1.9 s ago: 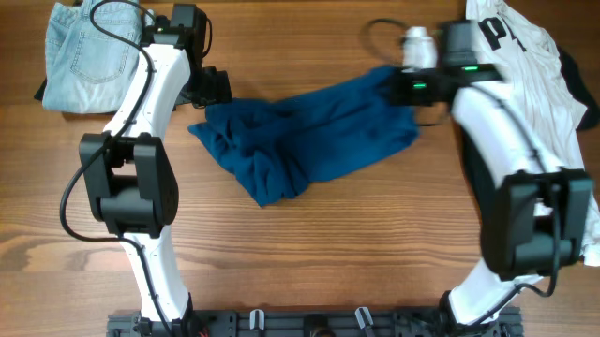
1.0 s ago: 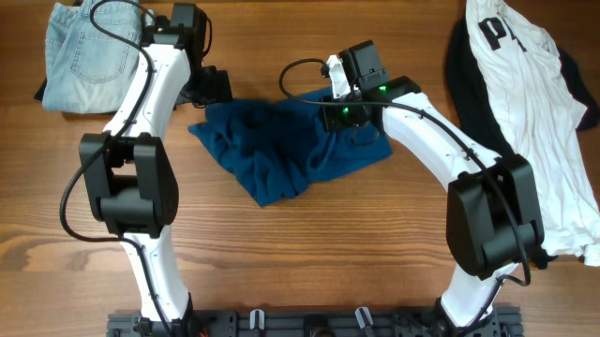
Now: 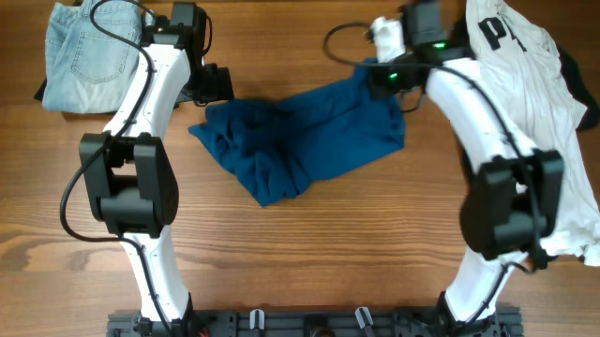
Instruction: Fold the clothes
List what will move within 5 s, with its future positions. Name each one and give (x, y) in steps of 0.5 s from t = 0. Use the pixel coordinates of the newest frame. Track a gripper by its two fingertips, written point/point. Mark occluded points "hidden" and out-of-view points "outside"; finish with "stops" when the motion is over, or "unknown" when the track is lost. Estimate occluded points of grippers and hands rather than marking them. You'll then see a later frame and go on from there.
blue shirt: (302, 137) (294, 142) (294, 142) (297, 139) (300, 138) (284, 140) (270, 143) (293, 137) (303, 142) (316, 139) (309, 133)
robot's left gripper: (181, 103)/(224, 96) (181, 103)/(224, 96) (182, 102)/(225, 95) (169, 129)/(210, 112) (193, 156)/(224, 143) (218, 165)/(218, 165) (184, 141)/(184, 141) (288, 118)/(288, 118) (333, 111)/(333, 111) (341, 92)/(367, 102) (256, 58)/(301, 60)
robot's right gripper: (365, 86)/(366, 86) (322, 118)/(329, 115) (300, 108)/(332, 93) (360, 60)/(404, 50) (361, 60)/(405, 51) (362, 59)/(404, 52) (350, 86)/(351, 86) (360, 90)/(360, 90) (444, 53)/(444, 53) (445, 54)/(445, 55) (393, 68)/(404, 69)

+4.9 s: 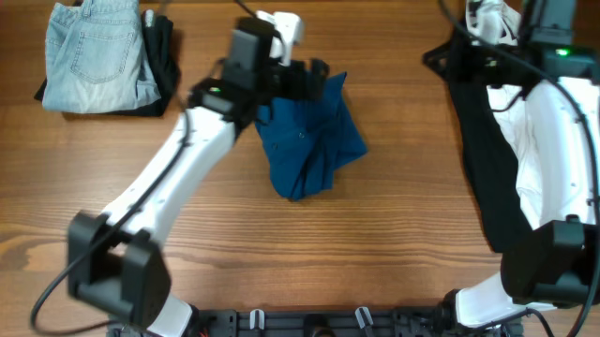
robot's left gripper: (283, 61)/(326, 69) (220, 76)/(264, 71) stops
robot's right gripper: (420, 59)/(428, 61) (361, 120)/(364, 120) (320, 120)/(338, 117) (320, 117)/(331, 116) (315, 90)/(315, 90) (331, 89)/(331, 89) (329, 89)/(329, 88) (280, 103)/(297, 97) (331, 89)/(360, 91) (307, 99)/(327, 101) (293, 94)/(312, 95)

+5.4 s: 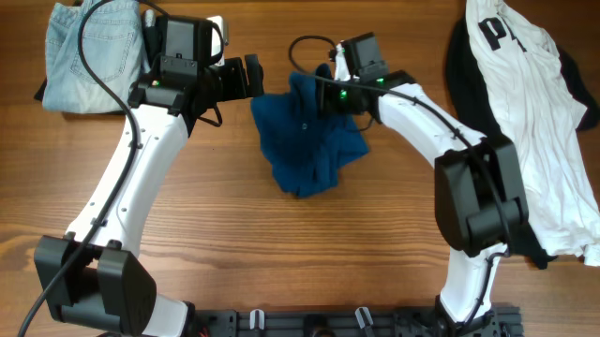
blue shirt: (308, 132) (312, 131) (318, 137) (319, 136) (321, 131) (306, 123) (291, 116) (279, 111) (274, 109) (273, 108) (247, 93)
robot's left gripper: (216, 77)/(261, 71) (216, 77)/(261, 71) (216, 77)/(261, 71) (213, 80)/(259, 74) (233, 97)/(275, 95) (305, 142)/(338, 165) (248, 137)/(282, 161) (276, 86)/(312, 115) (315, 117)/(343, 147) (294, 108)/(321, 135) (298, 118)/(299, 119)
robot's right gripper: (319, 100)/(319, 100) (368, 105)/(368, 105) (391, 109)/(420, 113) (323, 120)/(342, 117) (365, 65)/(393, 68) (410, 46)/(445, 55) (413, 45)/(450, 55) (414, 45)/(452, 54) (417, 45)/(455, 55) stops

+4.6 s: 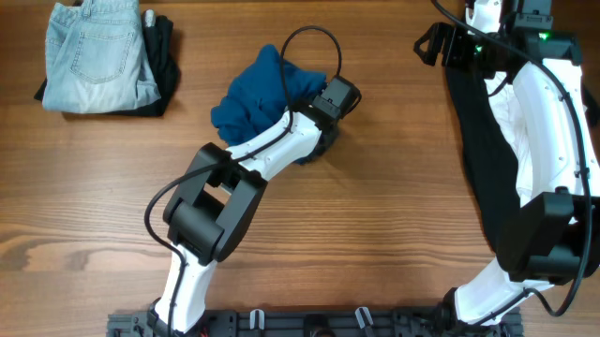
blue shirt: (273, 108) (241, 90) (152, 46) (35, 48) (35, 49) (64, 45) (98, 47) (108, 47) (115, 47) stops
robot's left gripper: (296, 112)/(318, 134) (284, 110)/(285, 111) outside outside (21, 5)/(23, 6) (92, 11)/(94, 11) (137, 20)/(161, 25) outside (103, 38)/(143, 27) (88, 17)/(132, 6) outside
robot's right gripper: (416, 47)/(455, 57) (417, 48)/(456, 58) (418, 46)/(457, 56) (418, 46)/(457, 56) (418, 46)/(456, 56) (418, 46)/(456, 57) (418, 46)/(456, 57) (417, 47)/(456, 58) (417, 50)/(456, 61) (433, 30)/(478, 39) outside

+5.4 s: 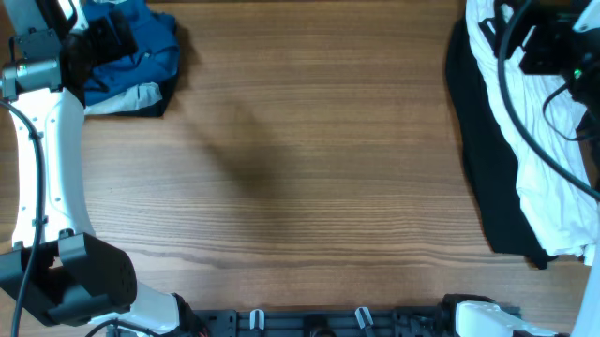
robot's left gripper: (76, 40)/(128, 26) (82, 53)/(132, 39) (82, 53)/(132, 39) (82, 53)/(132, 39) (82, 53)/(132, 39) (82, 53)/(132, 39) (117, 54)/(172, 48) (162, 139)/(212, 144) (165, 169)/(215, 176) (162, 176)/(212, 181) (162, 176)/(211, 181)
robot's right gripper: outside (453, 106)/(517, 101) (426, 166)/(477, 162) (420, 174)/(468, 171) stops

